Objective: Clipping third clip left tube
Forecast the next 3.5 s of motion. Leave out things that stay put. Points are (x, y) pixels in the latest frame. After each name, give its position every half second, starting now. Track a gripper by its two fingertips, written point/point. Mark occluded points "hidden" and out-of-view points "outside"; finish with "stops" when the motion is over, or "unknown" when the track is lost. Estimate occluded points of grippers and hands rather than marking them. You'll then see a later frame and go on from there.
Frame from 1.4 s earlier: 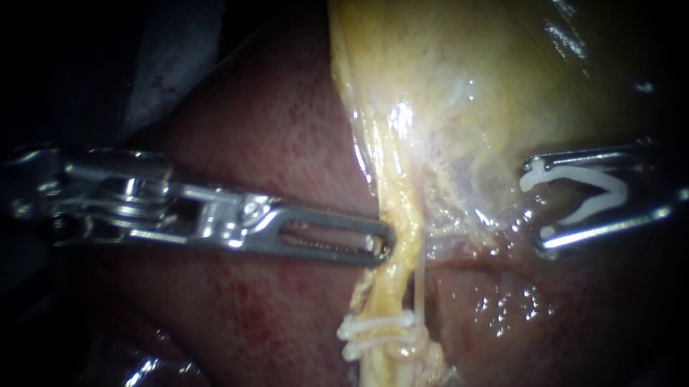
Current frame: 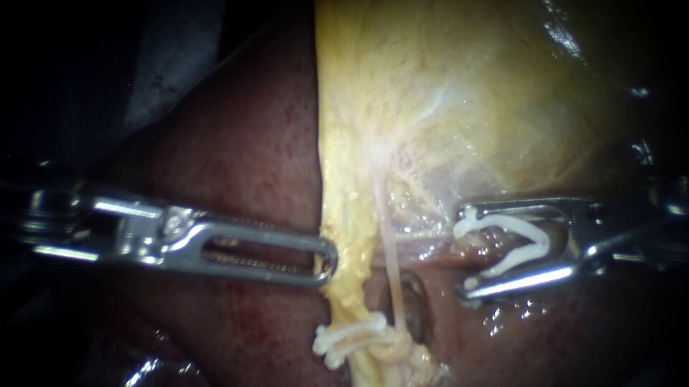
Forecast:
white surgical clip: (502, 249) (457, 270) (412, 292) (368, 310) (341, 315) (339, 309) (328, 309) (328, 307)
right gripper: (456, 213)/(459, 295) (412, 238)/(410, 315) (367, 262)/(362, 335) (324, 285)/(318, 350) (302, 293)/(295, 349) (304, 290)/(293, 338) (290, 305)/(287, 324) (290, 307)/(287, 321)

